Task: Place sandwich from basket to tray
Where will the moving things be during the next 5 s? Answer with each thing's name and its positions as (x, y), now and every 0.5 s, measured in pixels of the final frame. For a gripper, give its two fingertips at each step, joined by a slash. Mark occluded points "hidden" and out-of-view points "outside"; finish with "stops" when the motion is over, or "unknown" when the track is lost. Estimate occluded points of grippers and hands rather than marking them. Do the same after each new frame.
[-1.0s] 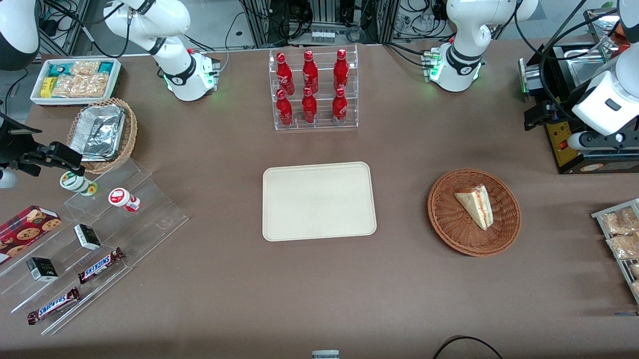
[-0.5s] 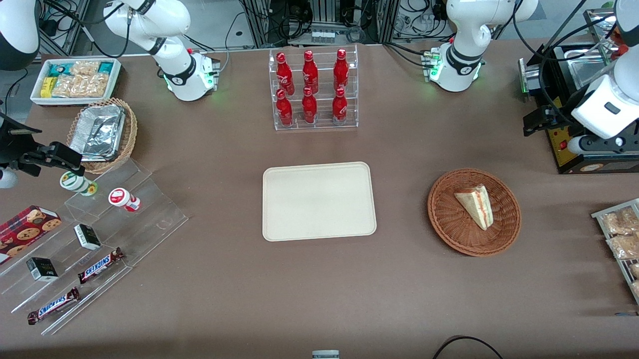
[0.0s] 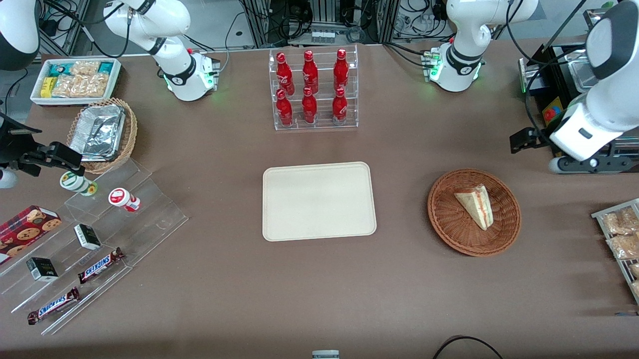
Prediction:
wrapped triangular sandwich: (476, 205) (476, 205) (476, 205) (476, 205) (476, 205) (476, 205) (469, 206) (457, 206) (427, 209) (377, 211) (348, 209)
gripper: (514, 150)/(552, 150) (498, 170)/(532, 170) (486, 184)/(517, 182) (483, 196)/(507, 182) (475, 202)/(495, 186) (469, 204)/(489, 187) (471, 199)/(481, 192) (471, 194)/(477, 191) (428, 194)/(432, 193) (378, 197)/(382, 197) (343, 199)/(347, 198)

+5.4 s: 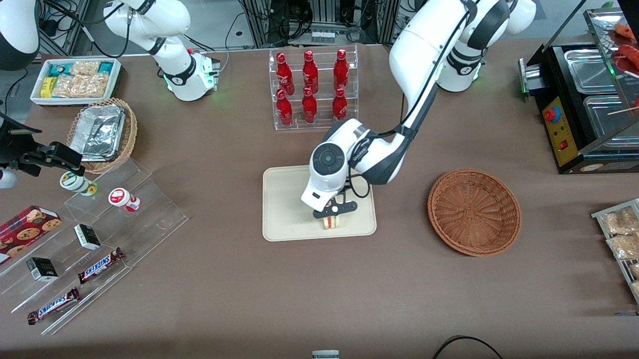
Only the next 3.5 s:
gripper: (327, 196)/(331, 195) (320, 190)/(324, 189) (319, 189)/(324, 188) (310, 193)/(329, 187) (314, 191)/(342, 182) (357, 194)/(388, 186) (417, 188)/(450, 185) (470, 159)/(506, 159)

